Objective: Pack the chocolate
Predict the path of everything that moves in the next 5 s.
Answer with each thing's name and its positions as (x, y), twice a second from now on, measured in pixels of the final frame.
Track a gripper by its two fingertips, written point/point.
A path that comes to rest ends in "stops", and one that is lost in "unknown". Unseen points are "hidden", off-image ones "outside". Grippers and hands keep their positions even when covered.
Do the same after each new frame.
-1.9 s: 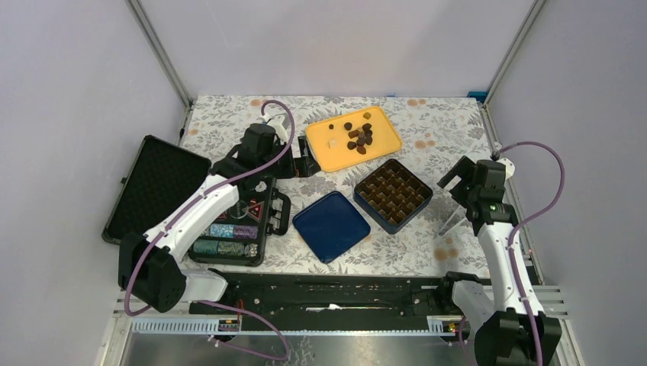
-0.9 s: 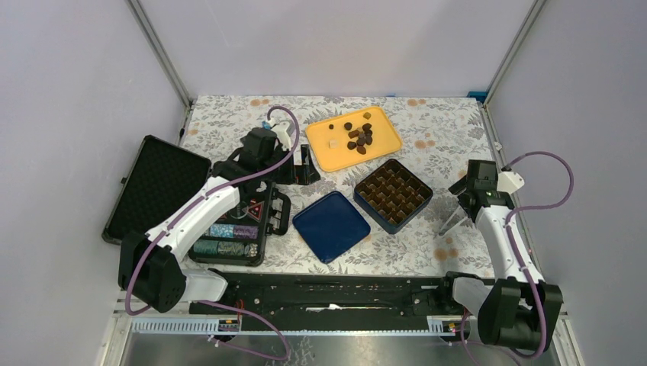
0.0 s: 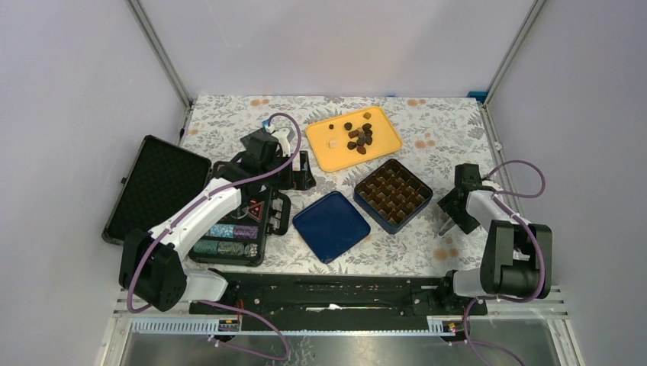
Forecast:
metal tongs: (458, 216) (448, 194) (439, 172) (431, 154) (432, 151) (433, 151) (434, 153) (435, 153) (427, 157) (409, 162) (406, 164)
square compartmented chocolate box: (393, 195) (393, 195) (393, 195) (391, 197) (380, 209) stops
blue square lid: (332, 226) (332, 226) (332, 226) (331, 227) (325, 243) stops
robot's right gripper: (447, 211)/(463, 228) (449, 198)/(461, 207) (434, 169)/(453, 175) (414, 171)/(439, 174) (403, 186)/(430, 189) (417, 175)/(442, 182) (419, 164)/(443, 173) (425, 154)/(444, 161) (430, 157)/(436, 159) (402, 170)/(419, 169) (400, 171)/(425, 172)

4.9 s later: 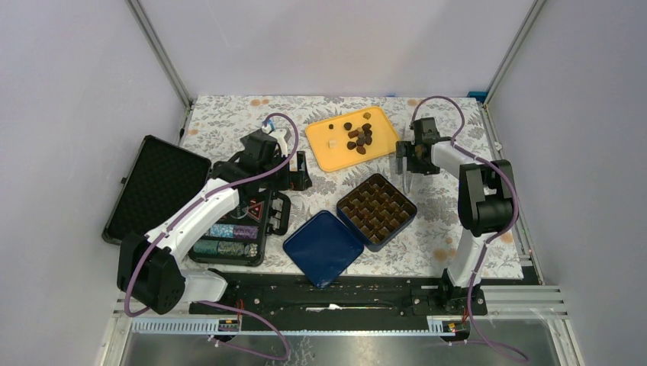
metal tongs: (406, 164) (406, 164) (406, 164) (407, 164) (409, 163) (411, 163) (412, 163) (413, 163) (413, 163) (416, 153) (417, 128)
robot's right gripper: (400, 173)/(424, 173) (401, 165)/(427, 168) (397, 166)/(422, 171) (400, 168)/(418, 172) (404, 167)/(416, 169) (408, 166)/(424, 168) (405, 166)/(430, 170) (402, 169)/(427, 173) (408, 169)/(420, 171) (414, 168)/(419, 169) (413, 135)/(418, 135)

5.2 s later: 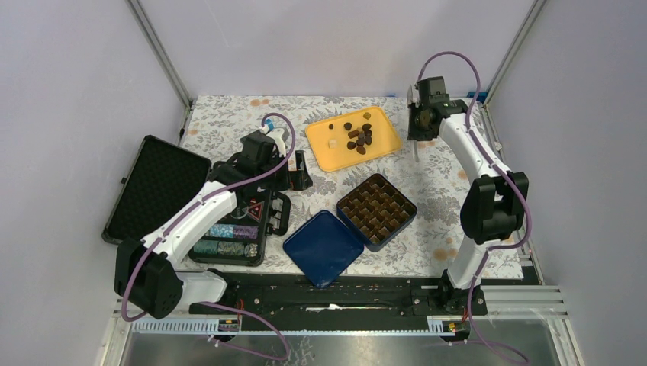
metal tongs: (413, 123) (419, 145) (420, 142) (419, 140) (407, 145) (396, 151) (387, 157) (381, 156) (378, 149) (384, 149) (392, 151)
brown chocolate piece: (368, 141) (368, 141) (368, 141) (368, 141) (368, 141) (368, 141) (366, 139) (363, 138) (365, 135) (372, 135) (380, 136)
robot's right gripper: (410, 138)/(415, 139) (416, 158)/(421, 158) (417, 157)/(425, 157) (418, 153)/(426, 154) (396, 141)/(404, 141) (391, 158)/(400, 157) (386, 165)/(395, 163) (380, 164)/(389, 162) (377, 158)/(386, 155) (380, 158)/(388, 157) (386, 156)/(394, 155)

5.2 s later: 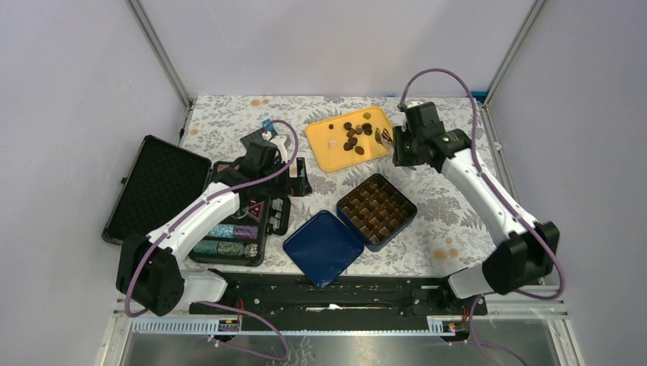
metal tongs: (396, 152) (398, 169) (398, 188) (399, 192) (400, 186) (386, 163) (380, 161) stops
brown chocolate piece: (384, 136) (383, 152) (380, 170) (378, 179) stops
robot's right gripper: (394, 160)/(403, 159) (403, 198)/(412, 196) (398, 200)/(406, 199) (396, 203)/(408, 202) (400, 194)/(406, 193) (382, 166)/(388, 165) (380, 167)/(392, 164) (377, 168)/(387, 166) stops

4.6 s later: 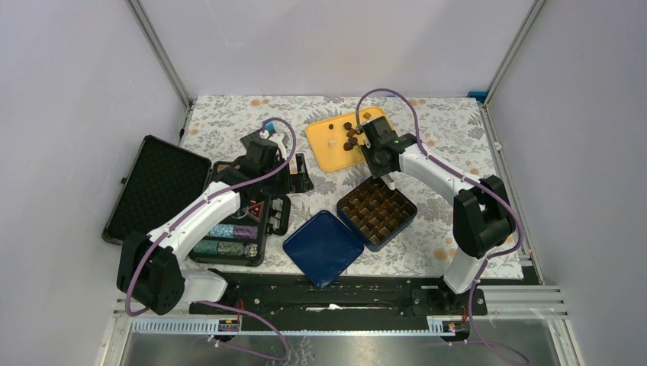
metal tongs: (375, 167) (377, 162) (384, 160) (390, 174) (396, 193) (401, 208) (401, 208) (403, 206) (389, 171) (378, 157) (375, 152)
oval brown chocolate piece: (361, 149) (365, 145) (371, 141) (374, 155) (376, 174) (378, 190) stops
robot's right gripper: (376, 173)/(384, 170) (377, 167)/(385, 164) (381, 165)/(389, 163) (399, 193)/(407, 190) (401, 213)/(410, 211) (401, 217)/(409, 215) (400, 217)/(409, 215) (403, 215)/(409, 213) (389, 178)/(394, 177) (378, 163)/(386, 162) (377, 160)/(388, 159)

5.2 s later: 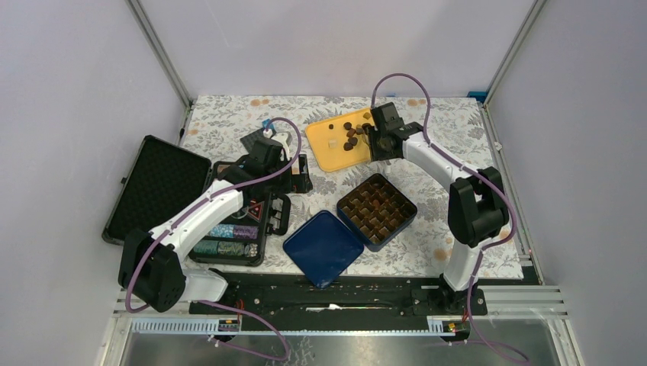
metal tongs: (374, 151) (374, 148) (377, 150) (386, 153) (397, 168) (406, 201) (407, 215) (407, 221) (408, 220) (404, 195) (390, 161)
round dark chocolate piece: (368, 132) (368, 132) (370, 132) (375, 135) (382, 150) (383, 184) (380, 201) (377, 209) (375, 213) stops
robot's right gripper: (375, 157)/(386, 156) (376, 154)/(385, 153) (379, 157)/(387, 155) (385, 158)/(393, 157) (397, 176)/(406, 175) (405, 211)/(414, 210) (407, 226)/(416, 225) (407, 231)/(417, 229) (408, 230)/(415, 229) (408, 201)/(414, 201) (383, 162)/(389, 161)

